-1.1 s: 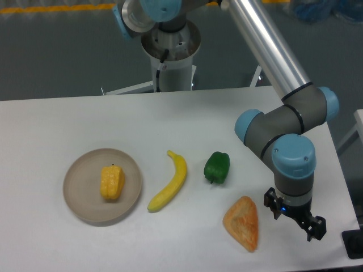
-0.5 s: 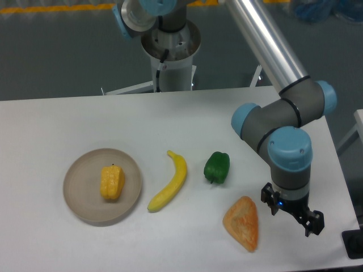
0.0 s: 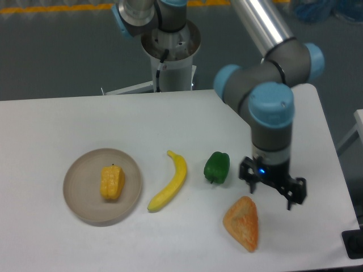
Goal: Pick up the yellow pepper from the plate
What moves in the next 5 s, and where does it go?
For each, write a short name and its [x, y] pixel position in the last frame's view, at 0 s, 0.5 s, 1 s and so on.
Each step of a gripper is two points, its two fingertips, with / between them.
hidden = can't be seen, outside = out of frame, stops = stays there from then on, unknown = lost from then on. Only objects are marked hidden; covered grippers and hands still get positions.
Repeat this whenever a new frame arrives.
yellow pepper: [112, 182] [112, 182] [112, 182] [112, 182] [112, 182] [112, 182] [112, 182] [145, 174] [200, 162] [226, 157] [226, 157]
gripper: [289, 205]/[255, 190] [235, 167]/[199, 162] [157, 167]/[124, 161] [134, 171]/[103, 164] [125, 175]/[96, 166] [120, 178]/[101, 172] [116, 178]/[104, 174] [141, 169]/[128, 166] [211, 156]/[198, 151] [234, 152]/[222, 147] [234, 152]/[221, 147]

